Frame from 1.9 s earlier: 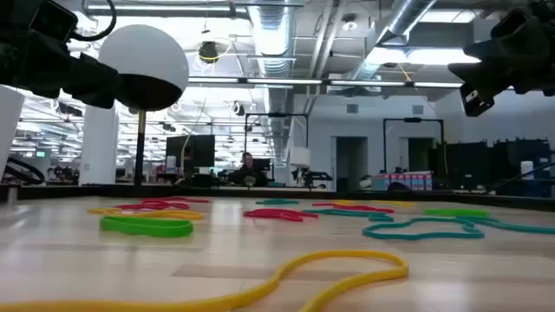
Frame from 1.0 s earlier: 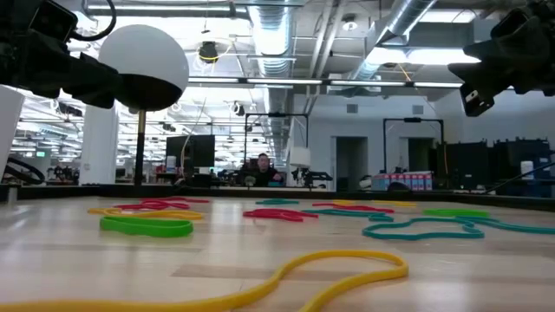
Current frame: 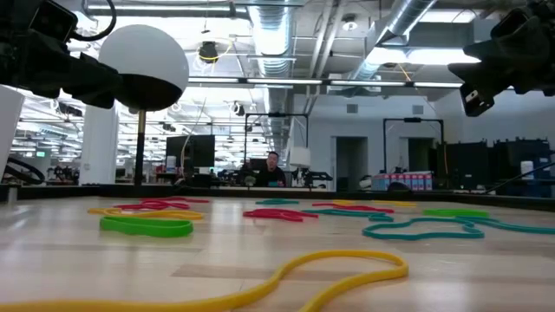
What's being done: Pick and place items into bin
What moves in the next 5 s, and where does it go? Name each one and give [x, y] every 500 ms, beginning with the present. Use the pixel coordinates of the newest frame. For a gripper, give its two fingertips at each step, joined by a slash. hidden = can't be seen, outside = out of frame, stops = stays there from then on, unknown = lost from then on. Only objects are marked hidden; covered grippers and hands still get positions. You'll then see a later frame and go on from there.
robot's left gripper: [118, 80]/[106, 76] [118, 80]/[106, 76] [118, 80]/[106, 76] [118, 80]/[106, 76] [118, 80]/[106, 76] [118, 80]/[106, 75] [118, 80]/[106, 75] [120, 79]/[108, 74] [145, 92]/[143, 87] [137, 140]/[139, 138] [158, 170]/[162, 169]
robot's right gripper: [464, 56]/[450, 69] [464, 56]/[450, 69] [464, 56]/[450, 70] [464, 56]/[450, 70] [464, 56]/[450, 70] [464, 56]/[450, 70] [464, 56]/[450, 70] [464, 56]/[450, 70] [463, 56]/[449, 70] [462, 54]/[448, 65] [443, 41]/[435, 48]

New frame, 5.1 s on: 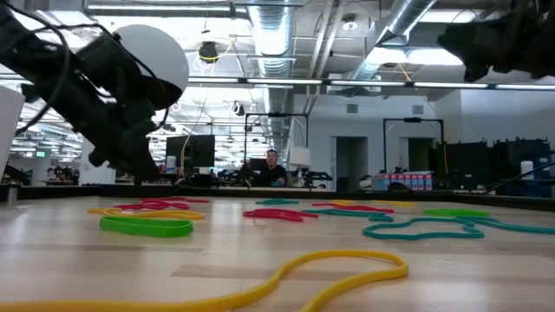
red rubber band: [175, 200] [175, 200] [175, 200] [158, 150] [128, 68] hidden hidden hidden hidden hidden hidden
robot's left gripper: [157, 178]/[162, 178] [162, 195]/[167, 196] [165, 198]/[169, 199] [190, 181]/[190, 181] [127, 26]/[127, 26] outside outside outside outside [111, 50]/[111, 50] [192, 108]/[192, 108]
robot's right gripper: [445, 32]/[437, 40] [446, 27]/[438, 36] [444, 34]/[437, 43] [444, 34]/[436, 43] [443, 40]/[436, 48] [443, 40]/[435, 49] [443, 44]/[435, 52] stops

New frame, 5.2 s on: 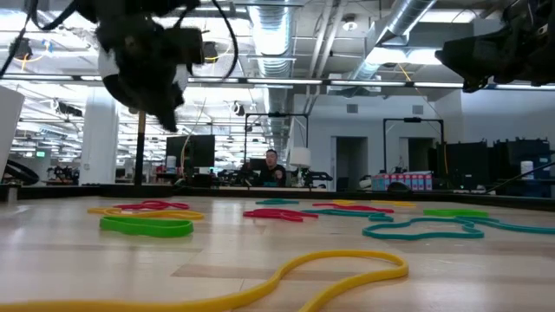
red rubber band: [153, 205] [153, 206] [96, 136] [23, 48] hidden hidden hidden hidden hidden hidden hidden
robot's left gripper: [177, 132]/[177, 132] [162, 204]/[159, 205] [152, 201]/[151, 202] [19, 10]/[19, 10] outside outside outside outside [166, 35]/[168, 35] [172, 43]/[173, 43] [172, 43]/[173, 43]
robot's right gripper: [442, 50]/[434, 57] [442, 52]/[434, 59] [442, 51]/[434, 59] [442, 54]/[434, 61] [442, 51]/[434, 58] [443, 43]/[435, 51] [424, 75]/[423, 81] [404, 139]/[409, 140] [397, 191]/[405, 191] [395, 204]/[403, 203] [393, 210]/[399, 210]

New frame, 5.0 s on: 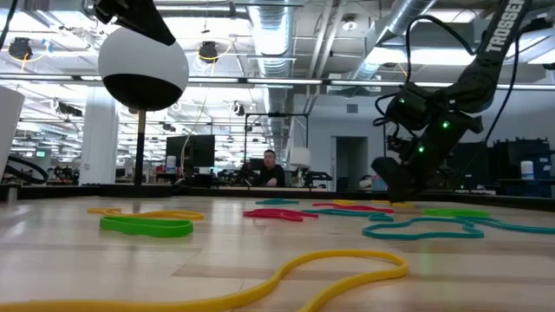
yellow rubber band: [393, 204] [354, 152] [316, 101] [260, 92] [241, 87] [208, 72] [149, 42] hidden hidden hidden hidden
robot's left gripper: [172, 43]/[173, 43] [173, 43]/[174, 42] [217, 42]/[220, 41] [246, 62]/[252, 61] [247, 70]/[251, 71] [247, 74]/[247, 74] [170, 28]/[170, 28] outside outside outside [76, 32]/[60, 32]
robot's right gripper: [393, 210]/[399, 210] [358, 171]/[359, 171] [302, 64]/[302, 64] [253, 68]/[253, 68] [245, 49]/[245, 49] [253, 77]/[254, 80] [276, 112]/[278, 118] [276, 110]/[277, 116] [274, 108]/[277, 115] [274, 108]/[277, 115] [272, 104]/[274, 111]

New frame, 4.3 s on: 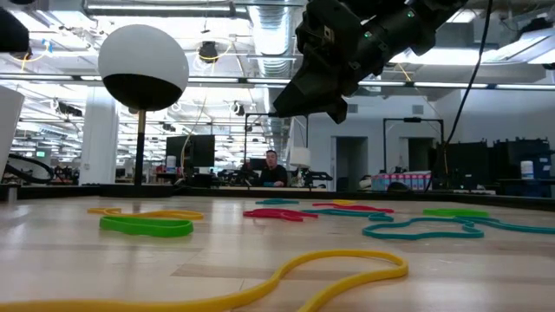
yellow rubber band: [344, 202] [344, 202] [344, 202] [344, 202] [344, 202] [339, 198] [327, 190] [276, 133] [233, 116] [234, 104] [237, 106]
robot's left gripper: outside outside outside [145, 28]/[145, 28] [156, 74]/[158, 74] [157, 73]/[159, 73] [158, 73]/[160, 73] [195, 47]/[198, 46] [236, 61]/[242, 57] [246, 68]/[251, 67] [247, 73]/[247, 73]
robot's right gripper: [274, 108]/[277, 115] [274, 107]/[276, 113] [304, 99]/[305, 104] [342, 133]/[346, 133] [349, 197]/[354, 197] [345, 206]/[350, 206] [327, 192]/[327, 192] [280, 77]/[280, 77] [253, 58]/[253, 58] [243, 48]/[243, 48] [246, 56]/[247, 59]

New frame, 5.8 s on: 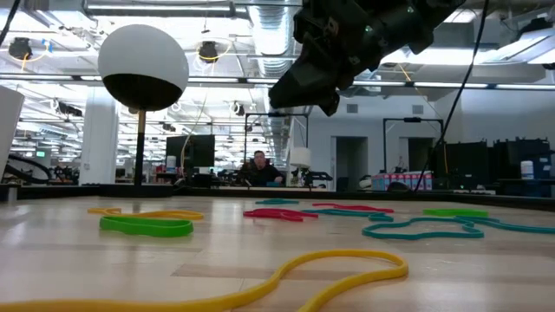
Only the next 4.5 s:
yellow rubber band: [146, 214] [146, 214] [146, 214] [146, 214] [146, 214] [143, 196] [141, 155] [152, 118] [143, 102] [140, 100]
robot's left gripper: outside outside outside [41, 19]/[21, 4] [110, 7]/outside [142, 6]/outside [158, 48]/[158, 44] [166, 68]/[164, 59] [167, 80]/[166, 77] [163, 82]/[162, 80]
robot's right gripper: [269, 98]/[270, 106] [271, 101]/[272, 109] [262, 88]/[261, 95] [185, 139]/[187, 143] [163, 216]/[167, 215] [170, 219]/[170, 219] [173, 106]/[173, 106] [175, 88]/[175, 88] [167, 72]/[167, 72] [163, 63]/[163, 63]

